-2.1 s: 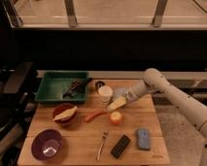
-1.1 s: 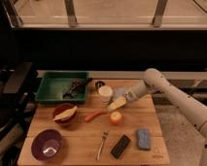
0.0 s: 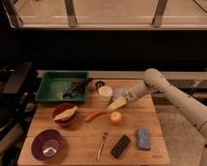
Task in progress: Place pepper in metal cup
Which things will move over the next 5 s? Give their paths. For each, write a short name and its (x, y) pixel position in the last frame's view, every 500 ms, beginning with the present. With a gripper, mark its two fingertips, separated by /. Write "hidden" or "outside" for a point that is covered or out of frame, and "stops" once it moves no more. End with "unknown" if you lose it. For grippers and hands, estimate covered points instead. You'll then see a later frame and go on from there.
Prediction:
orange-red pepper: (95, 116) (95, 116) (95, 116) (95, 116) (95, 116) (95, 116) (95, 116) (95, 116) (95, 116) (93, 116) (90, 116)
robot's right gripper: (110, 108)/(118, 103) (108, 108)/(115, 100) (104, 109)/(110, 99) (100, 113)/(106, 102) (97, 116)/(103, 106) (97, 116)/(102, 106) (94, 118)/(99, 106) (93, 119)/(98, 106) (94, 119)/(98, 107) (95, 115)/(97, 111) (97, 116)/(97, 115)

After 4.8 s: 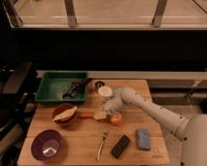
robot's right gripper: (96, 115)/(96, 114) (97, 116)/(97, 115) (97, 116)/(97, 115) (96, 116)/(97, 115) (96, 116)/(97, 115) (96, 116)/(97, 115) (96, 116)/(97, 115) (95, 120)/(98, 111) (94, 123)/(99, 109) (94, 123)/(99, 109) (95, 119)/(98, 111)

